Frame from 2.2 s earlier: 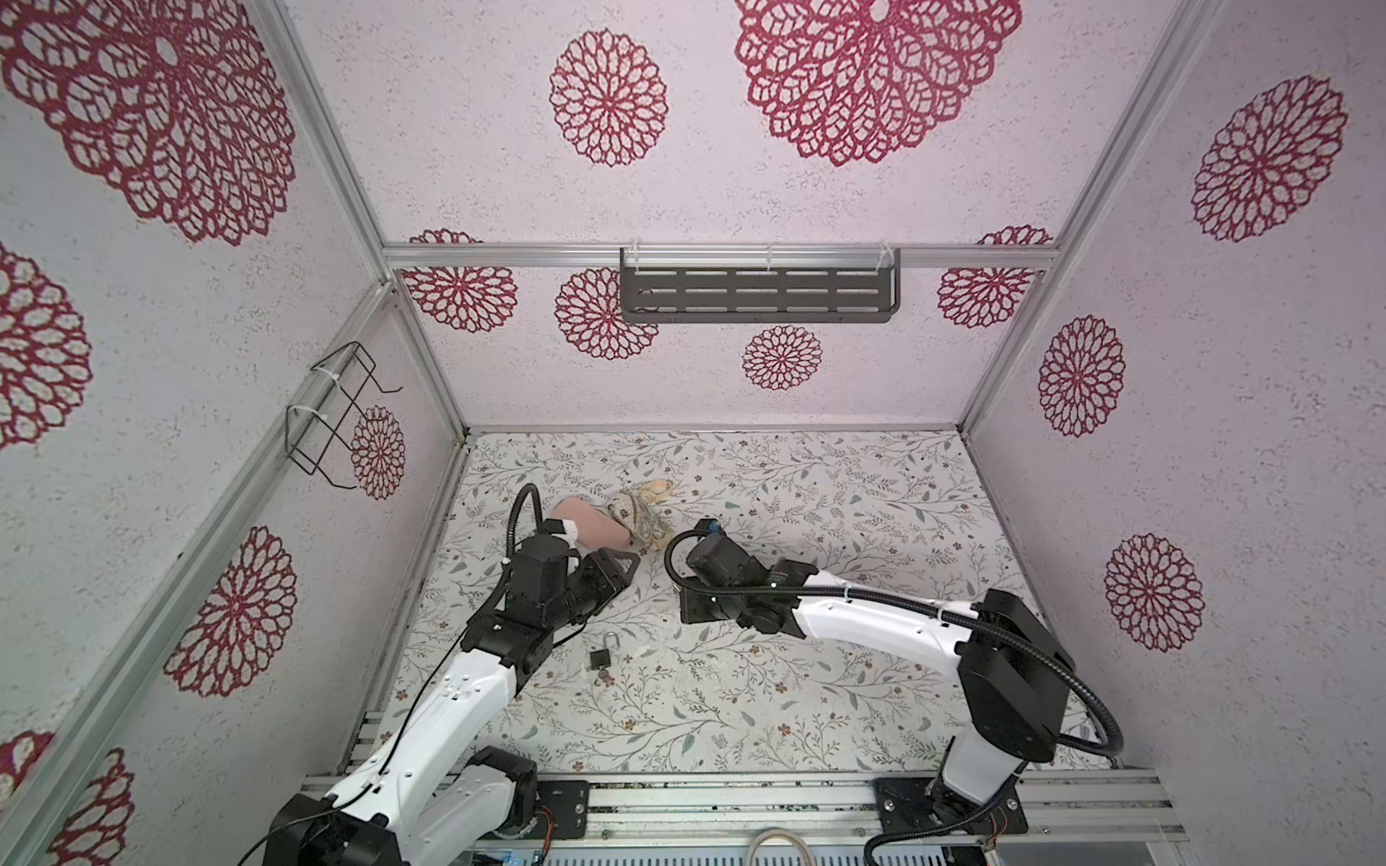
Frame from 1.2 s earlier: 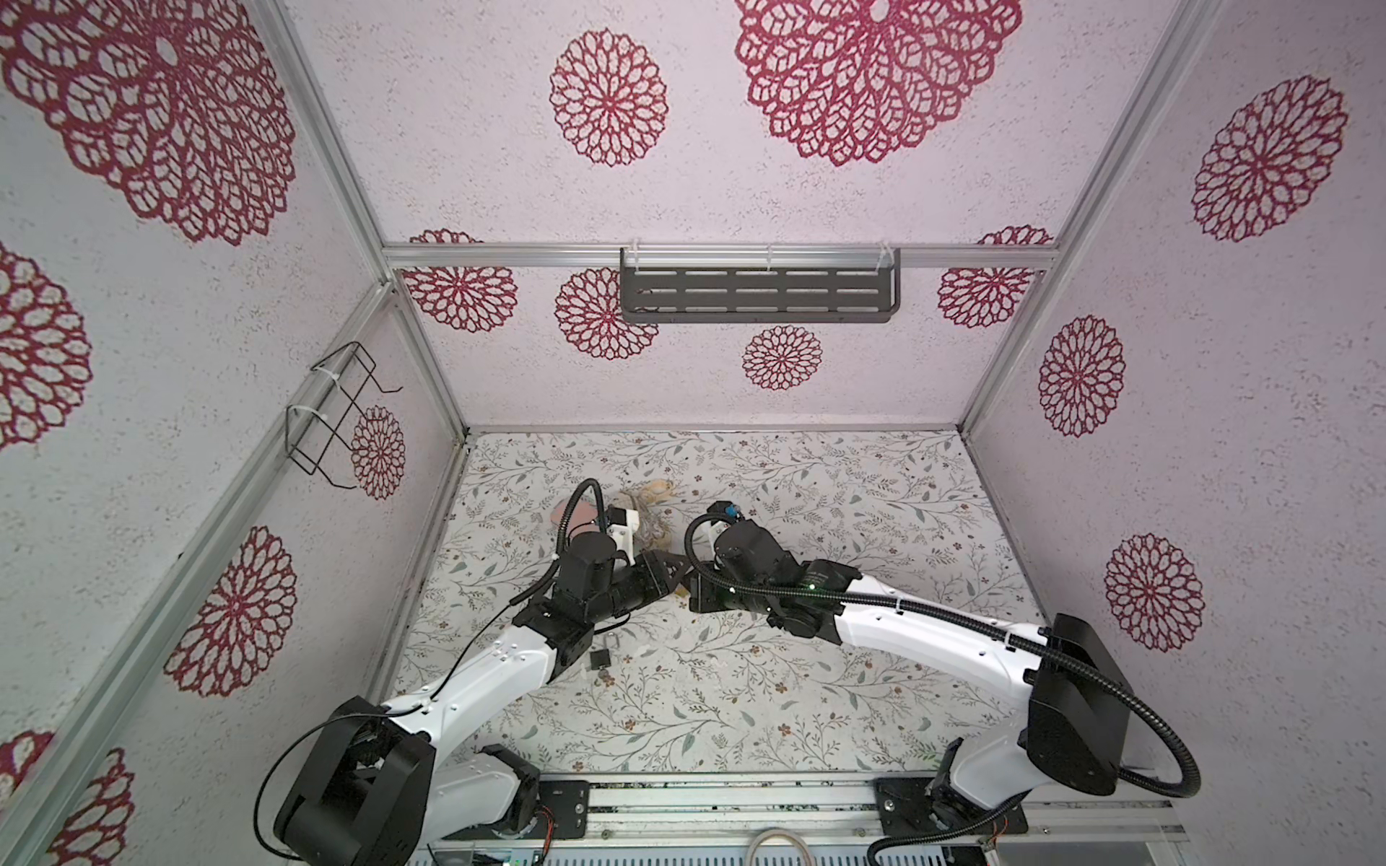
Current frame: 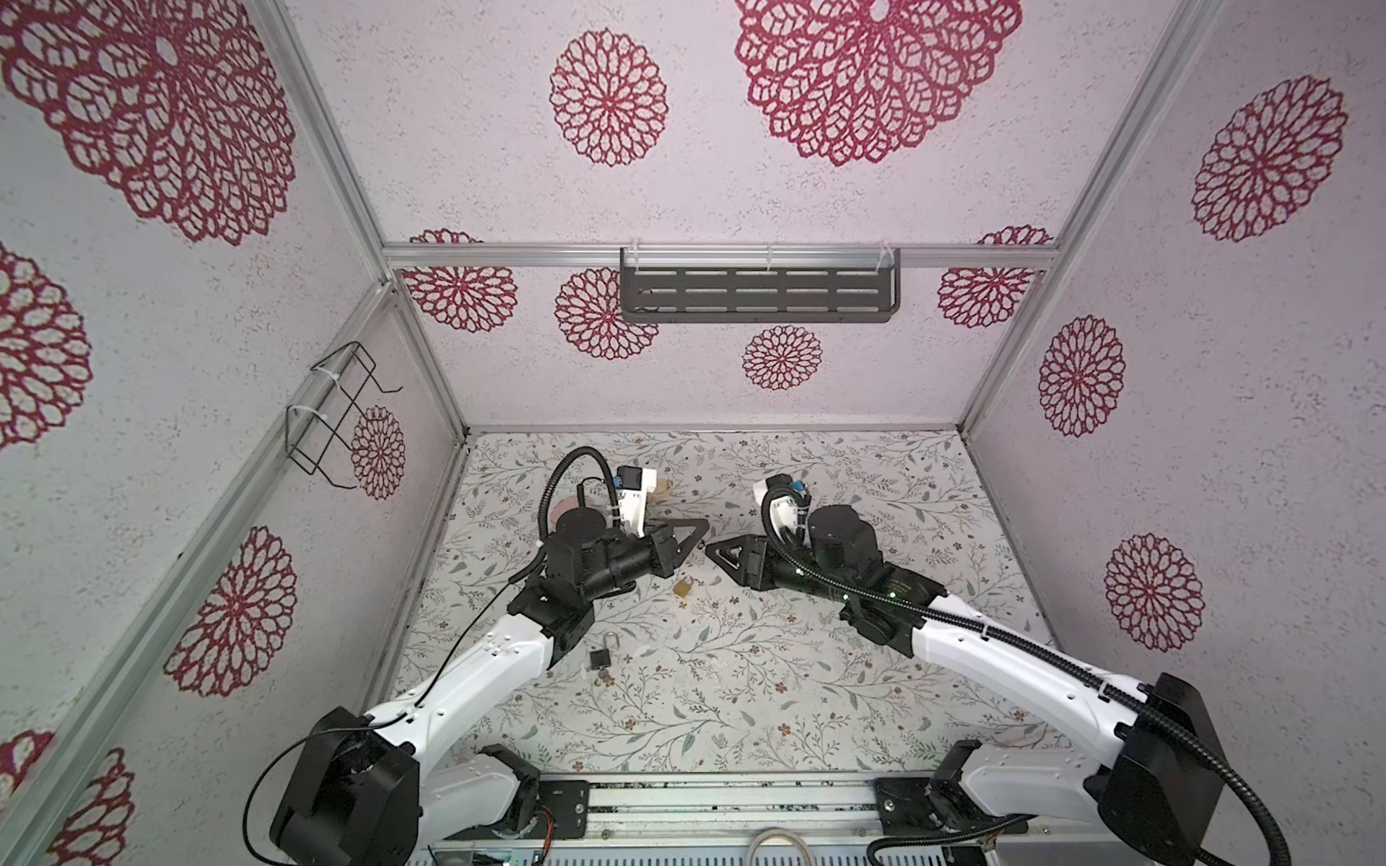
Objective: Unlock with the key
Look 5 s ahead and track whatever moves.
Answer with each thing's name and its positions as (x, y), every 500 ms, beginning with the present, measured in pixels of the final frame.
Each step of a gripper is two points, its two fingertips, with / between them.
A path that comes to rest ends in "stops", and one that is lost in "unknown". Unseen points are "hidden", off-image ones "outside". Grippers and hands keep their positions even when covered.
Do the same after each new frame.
small silver key: (708, 533) (713, 526) (714, 526) (716, 526) (717, 526) (717, 524) (734, 541) (740, 579) (744, 594) stops
robot's left gripper: (706, 525)/(707, 525) (717, 514)/(718, 515) (719, 515)/(720, 516) (720, 514)/(721, 514) (723, 513)/(723, 514) (723, 510)/(724, 511) (692, 508)/(714, 511) (667, 554)/(699, 551) (676, 578)/(706, 580) (682, 587)/(707, 591) (686, 593)/(708, 598)
robot's right gripper: (705, 552)/(718, 552) (700, 546)/(708, 544) (709, 539)/(715, 537) (710, 538)/(713, 536) (710, 536)/(712, 535) (712, 533)/(712, 533) (737, 552)/(738, 552) (748, 588)/(749, 588) (749, 600)/(750, 600) stops

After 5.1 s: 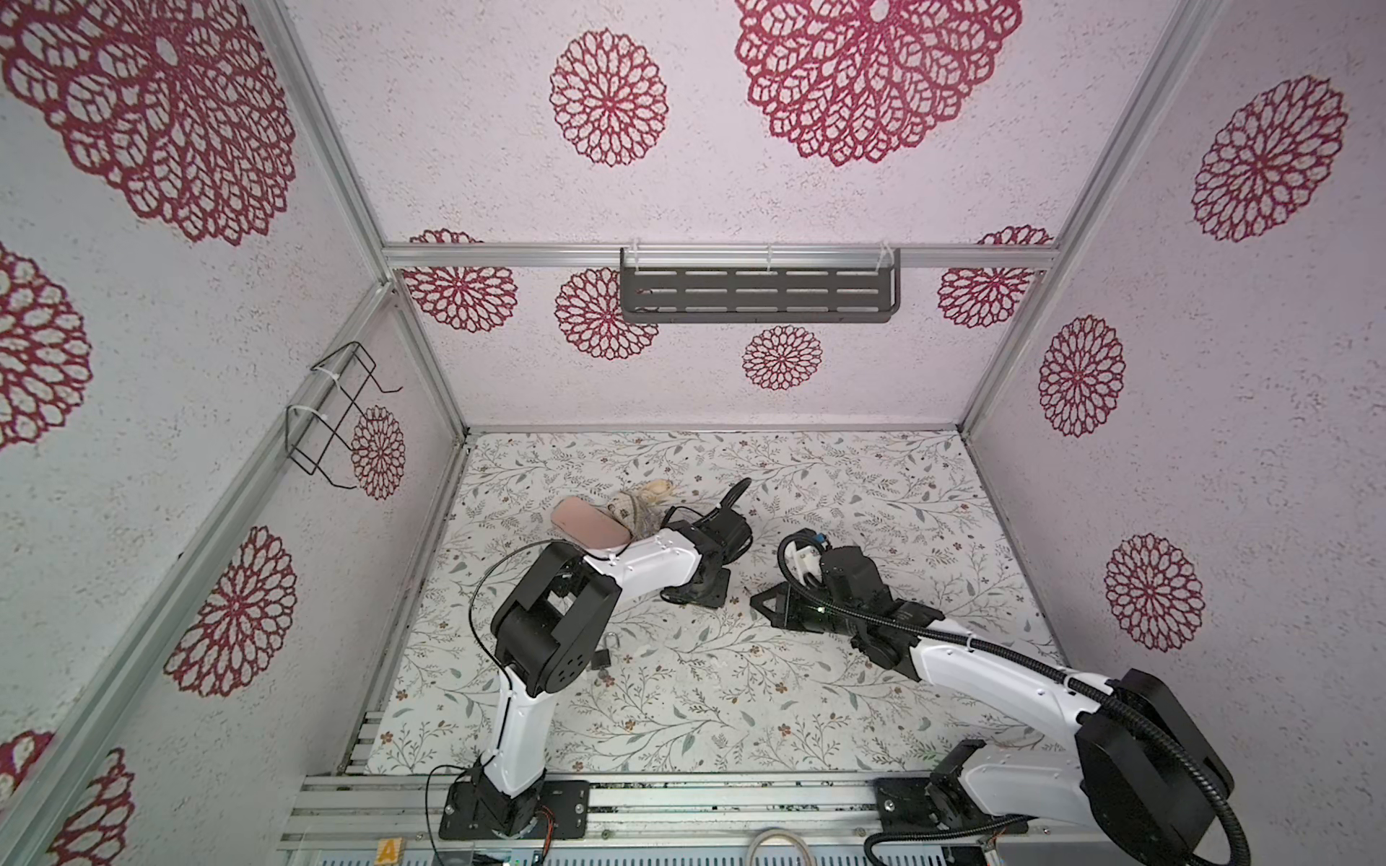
small silver key: (747, 593) (748, 589) (744, 581) (722, 573) (715, 565) (713, 564) (713, 563) hidden hidden hidden hidden
robot's left gripper: (686, 593)/(707, 598) (689, 593)/(702, 596) (697, 559)/(710, 556) (700, 548)/(713, 542) stops
robot's right gripper: (752, 603)/(753, 603) (753, 600)/(754, 600) (748, 603)/(749, 603) (725, 585)/(725, 585) (712, 573)/(713, 573) stops

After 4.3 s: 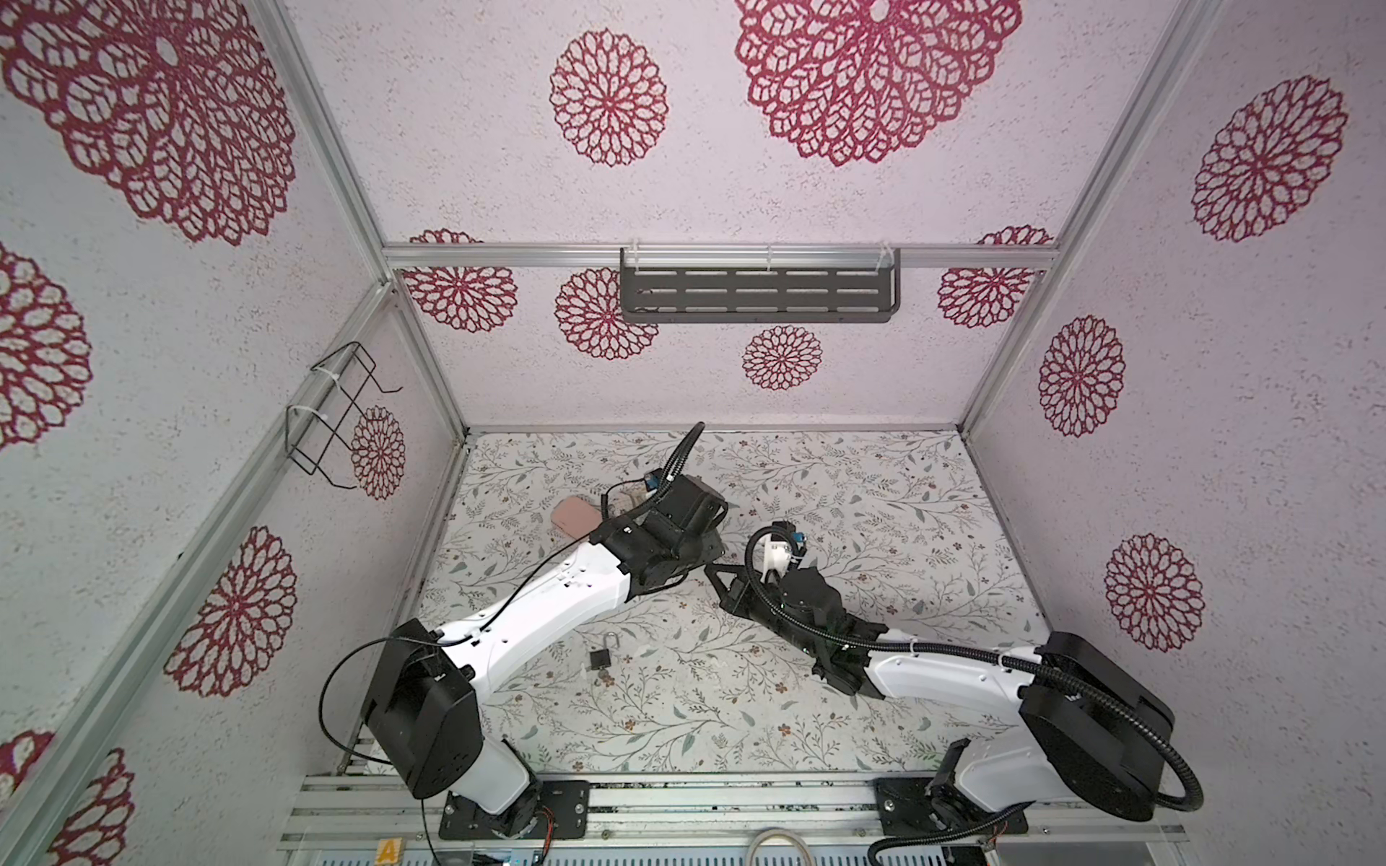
robot's left gripper: (695, 544)/(708, 538) (695, 543)/(709, 537) (695, 537)/(708, 530) (695, 537)/(708, 531) (690, 534)/(703, 528) (690, 534)/(703, 528) (693, 536)/(706, 530) (697, 539)/(710, 532) (700, 533)/(714, 527) (696, 531)/(708, 524) (699, 515)/(708, 507)
robot's right gripper: (708, 568)/(708, 568) (708, 568)/(708, 568) (710, 571)/(711, 572) (708, 561)/(710, 561) (706, 561)/(707, 561) (704, 559)/(705, 559) (703, 554)/(704, 555) (704, 551)/(705, 552) (708, 544)/(708, 545) (703, 544)/(704, 545) (702, 531)/(703, 531)

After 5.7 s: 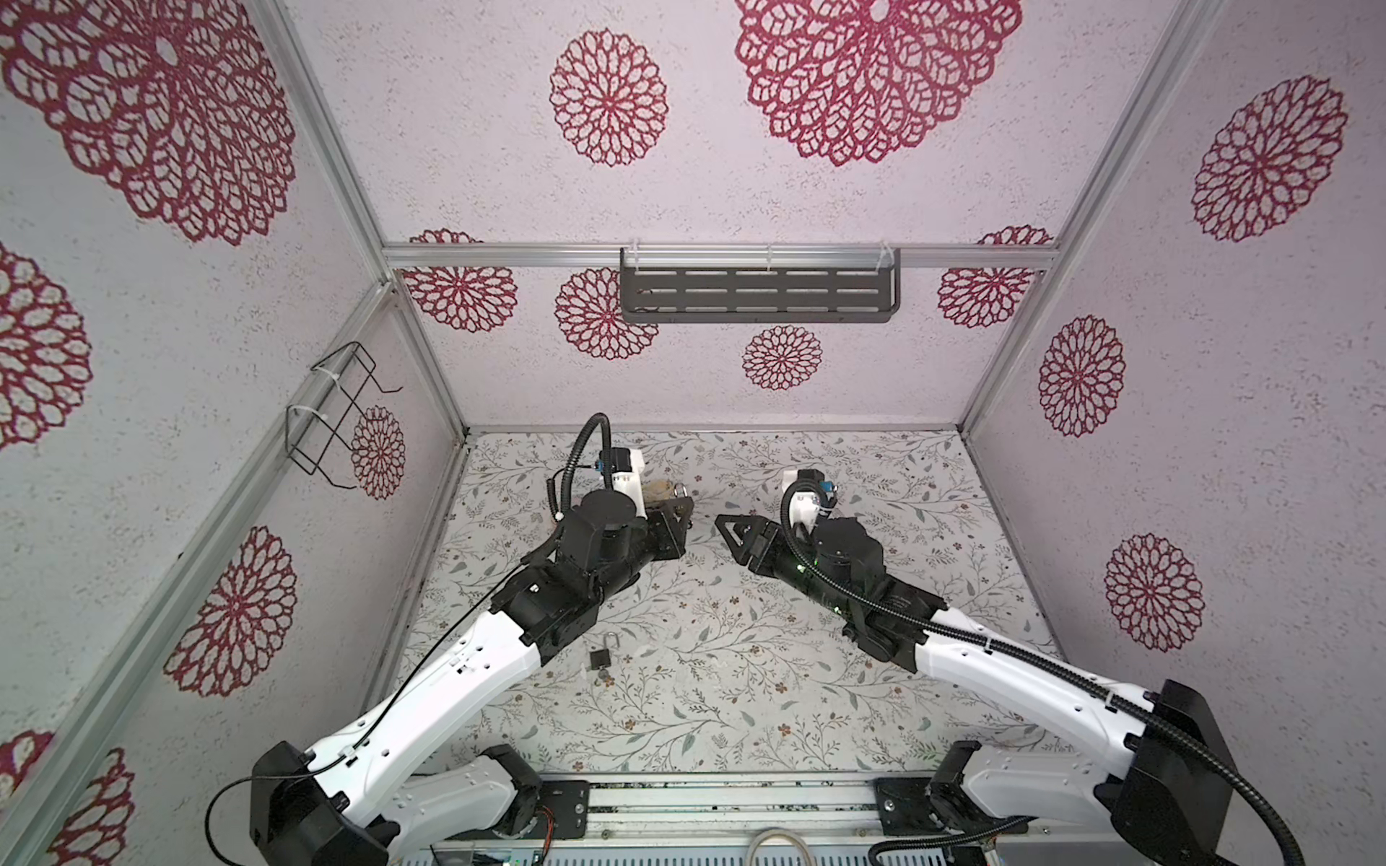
small brass padlock: (684, 507) (692, 533) (699, 541) (704, 542) (708, 543) (706, 541) hidden hidden hidden (719, 628) (719, 628)
robot's left gripper: (677, 505)/(690, 503) (686, 544)/(698, 549) (689, 537)/(701, 543) (694, 542)/(707, 548) (694, 542)/(706, 548) (690, 543)/(703, 548) (713, 609)/(726, 611) (716, 625)/(729, 626) (692, 603)/(739, 607) (460, 548)/(516, 519) (467, 565)/(521, 546)
robot's right gripper: (718, 519)/(735, 525) (695, 506)/(728, 502) (693, 522)/(728, 514) (701, 519)/(737, 509) (713, 522)/(750, 511) (743, 533)/(781, 526) (816, 563)/(857, 571) (829, 559)/(870, 569) (843, 548)/(888, 559) (939, 566)/(997, 591) (902, 549)/(955, 561)

